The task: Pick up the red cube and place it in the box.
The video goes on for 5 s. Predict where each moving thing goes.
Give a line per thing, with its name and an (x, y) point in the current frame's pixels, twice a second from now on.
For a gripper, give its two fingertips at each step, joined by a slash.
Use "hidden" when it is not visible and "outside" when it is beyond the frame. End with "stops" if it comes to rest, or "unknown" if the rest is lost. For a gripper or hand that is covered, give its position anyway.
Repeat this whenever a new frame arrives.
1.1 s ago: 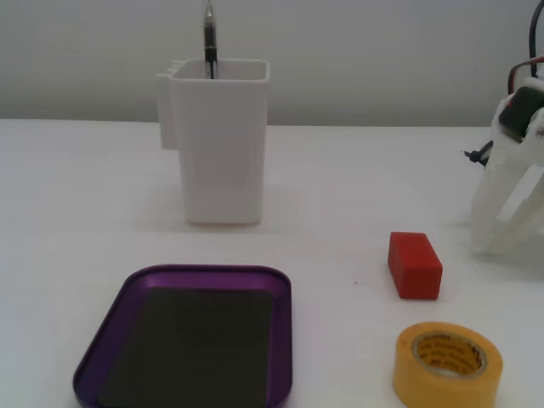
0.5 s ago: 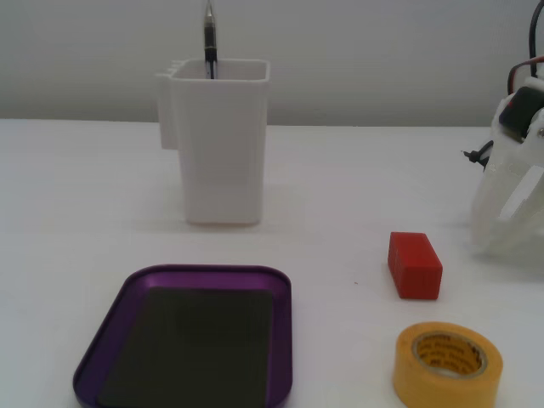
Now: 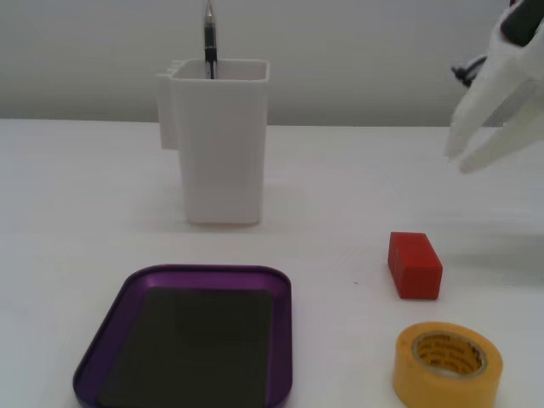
red block: (415, 265) (415, 265) (415, 265) (415, 265) (415, 265) (387, 202) (359, 139) (235, 134) (191, 296) (227, 317) (231, 323)
gripper: (455, 159)/(453, 157) (464, 172)/(421, 168) (443, 230)/(382, 239) (442, 288)/(383, 292) (419, 273)/(371, 273) (426, 281)/(409, 281) (343, 154)/(331, 150) (215, 132)/(202, 123) (174, 293)/(160, 291) (221, 321)/(200, 321) (232, 187)/(173, 176)

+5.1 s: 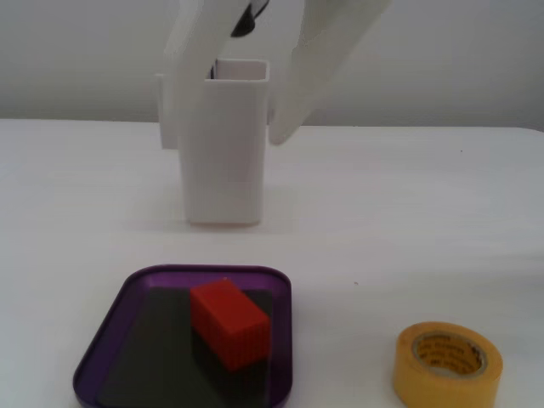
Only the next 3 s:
gripper: (243, 147)/(183, 131) outside (457, 76)/(417, 51) (458, 193)/(424, 171) (463, 232)/(430, 211) (465, 229)/(452, 220) (475, 231)/(474, 231)

